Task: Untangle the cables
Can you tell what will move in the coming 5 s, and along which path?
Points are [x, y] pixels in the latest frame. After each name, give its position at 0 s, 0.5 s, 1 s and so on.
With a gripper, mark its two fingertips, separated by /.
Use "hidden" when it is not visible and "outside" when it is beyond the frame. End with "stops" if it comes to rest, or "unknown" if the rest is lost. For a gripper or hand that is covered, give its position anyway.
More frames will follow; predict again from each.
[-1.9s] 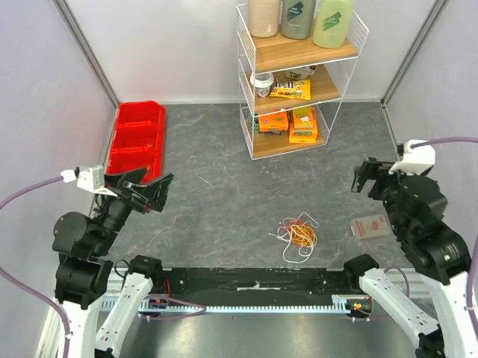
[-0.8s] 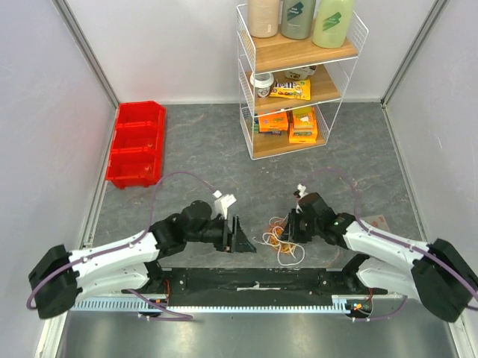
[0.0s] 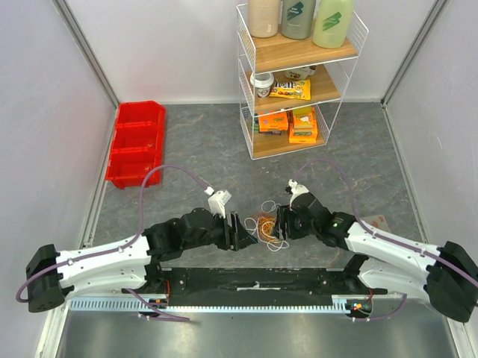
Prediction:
white cable: [266, 234] [267, 234] [268, 235] [269, 236] [268, 238] [262, 225] [248, 213] [235, 210] [230, 208] [227, 206] [222, 202]
thin white cable: [269, 213] [269, 213] [269, 212] [270, 210] [271, 209] [287, 201] [302, 196] stops
yellow cable: [268, 227] [268, 227] [267, 227] [268, 226] [270, 224] [285, 212] [298, 202] [297, 205] hidden hidden hidden
thin orange cable: [267, 223] [267, 223] [267, 223] [267, 221] [268, 220] [283, 209] [297, 199] [297, 201] hidden hidden hidden
robot's left gripper: [245, 238]/[256, 240] [245, 225]/[255, 224] [248, 233]/[253, 232] [244, 232]/[254, 233] [252, 228]/[256, 229] [235, 225]/[235, 225] [192, 207]/[192, 207] [173, 202]/[173, 202] [168, 197]/[168, 197] [168, 197]/[168, 197] [160, 197]/[160, 197]
robot's right gripper: [273, 232]/[286, 230] [275, 229]/[288, 226] [265, 234]/[278, 230] [272, 226]/[275, 226] [273, 226]/[274, 226] [288, 215]/[288, 215] [306, 203]/[306, 203] [302, 210]/[312, 211] [291, 202]/[310, 201] [278, 221]/[295, 214] [270, 195]/[285, 190]

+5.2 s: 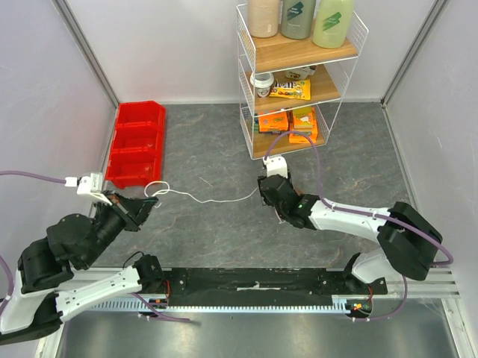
white cable: [217, 198] [214, 194] [220, 179] [241, 170] [272, 199] [305, 201] [296, 202] [276, 214] [267, 239] [264, 250] [264, 249]
thin white cable: hidden [276, 208] [286, 200] stops
robot's left gripper: [157, 197]/[157, 197] [155, 200]/[155, 200] [144, 201]/[144, 201] [163, 202]/[163, 202] [195, 225]/[210, 226] [220, 230]/[235, 233] [260, 219]/[273, 227] [236, 205]/[248, 213] [223, 227]/[238, 231] [235, 233]/[250, 236] [239, 237]/[257, 243]
robot's right gripper: [266, 189]/[280, 185] [259, 187]/[261, 186] [295, 149]/[295, 149] [328, 137]/[328, 137] [327, 164]/[327, 164] [329, 162]/[329, 162] [310, 162]/[310, 162] [262, 161]/[262, 161] [270, 219]/[270, 219] [261, 238]/[265, 237] [275, 223]/[292, 220]

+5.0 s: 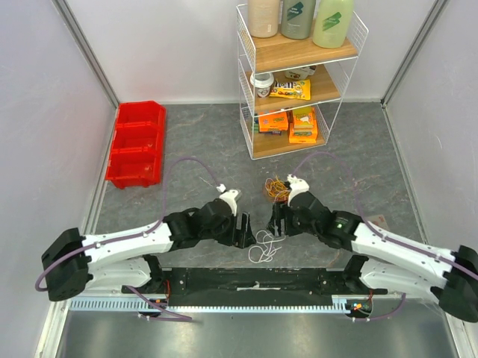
white cable: [264, 248] [265, 250] [265, 251] hidden [183, 149] [162, 116] [155, 116] [148, 116] stops
robot's left gripper: [237, 236]/[255, 241] [266, 234]/[277, 251] [265, 249]/[269, 259] [244, 223]/[244, 223] [184, 145]/[184, 145] [161, 106]/[161, 106] [148, 107]/[148, 107] [140, 119]/[140, 99] [201, 175]/[212, 160] [227, 240]/[239, 238] [245, 237]/[259, 238]
robot's right gripper: [268, 226]/[285, 222] [308, 207]/[325, 207] [308, 210]/[326, 210] [303, 213]/[321, 213] [297, 212]/[316, 211] [292, 212]/[312, 211] [285, 210]/[306, 208] [284, 211]/[304, 208] [278, 219]/[299, 216] [291, 197]/[303, 197] [293, 195]/[293, 195]

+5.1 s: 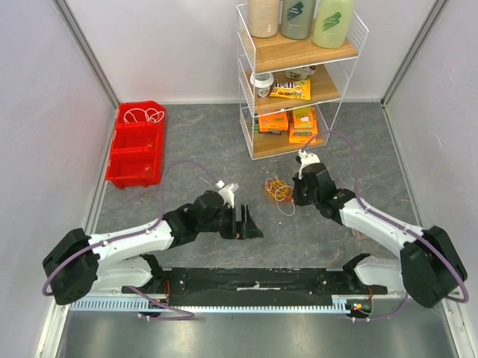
thin white cable: [284, 199] [282, 203] [282, 198] [287, 184] [288, 186] [239, 226] [231, 229] [239, 224] stops
yellow cable: [279, 189] [279, 191] [279, 217] [279, 222] stops
thin orange cable: [280, 192] [280, 195] [280, 226] [278, 233] stops
robot's left gripper: [246, 234]/[262, 234] [254, 212]/[268, 206] [275, 207]/[279, 205] [249, 216]/[249, 216] [236, 211]/[243, 212] [210, 200]/[218, 204] [217, 216]/[222, 217] [231, 230]/[237, 231] [238, 223]/[244, 226] stops
robot's right gripper: [293, 194]/[293, 194] [290, 194]/[290, 194] [287, 186]/[287, 186] [314, 149]/[314, 149] [303, 166]/[303, 166] [245, 210]/[245, 210] [236, 224]/[236, 224] [246, 220]/[246, 220] [244, 217]/[244, 217] stops

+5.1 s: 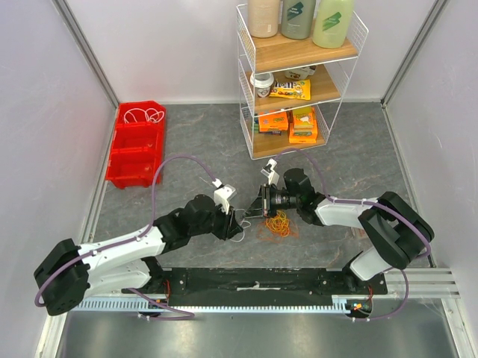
thin white cable: [238, 225] [242, 223] [242, 224] [241, 223] [246, 214] [248, 217] [245, 231] [244, 235] stops
robot's left gripper: [239, 226]/[242, 229] [242, 228]/[242, 228] [240, 230]/[240, 230] [240, 231]/[240, 231] [224, 212]/[224, 212] [220, 213]/[220, 213] [230, 215]/[239, 220] [235, 221]/[241, 225] [235, 226]/[239, 229] [232, 222]/[236, 224] [238, 217]/[243, 221]
robot's right gripper: [242, 216]/[242, 216] [243, 218]/[245, 218] [247, 227]/[254, 220] [245, 228]/[248, 225] [252, 205]/[252, 205] [261, 205]/[261, 205] [251, 224]/[251, 224] [248, 230]/[248, 230] [248, 230]/[248, 230] [246, 228]/[246, 228] [242, 227]/[242, 227]

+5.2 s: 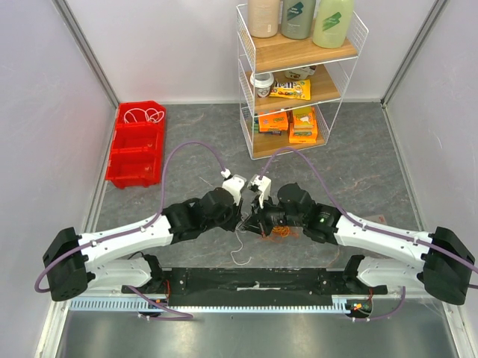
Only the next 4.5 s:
thin white cable: [241, 234] [233, 227] [226, 215] [207, 227] [214, 224] [215, 224] [213, 224] [213, 218] [200, 235] [213, 227]
robot's left gripper: [239, 216]/[241, 217] [218, 207]/[218, 207] [211, 211]/[211, 211] [197, 213]/[197, 213] [203, 212]/[203, 212] [203, 214]/[203, 214] [204, 214]/[204, 214] [194, 216]/[194, 216] [184, 211]/[184, 211] [203, 191]/[203, 191]
robot's right gripper: [241, 227]/[241, 227] [245, 213]/[245, 213] [255, 198]/[256, 198] [283, 189]/[293, 190] [223, 224]/[235, 209] [222, 209]/[232, 203] [219, 206]/[226, 203] [251, 183]/[260, 183] [308, 185]/[323, 187] [271, 202]/[286, 195]

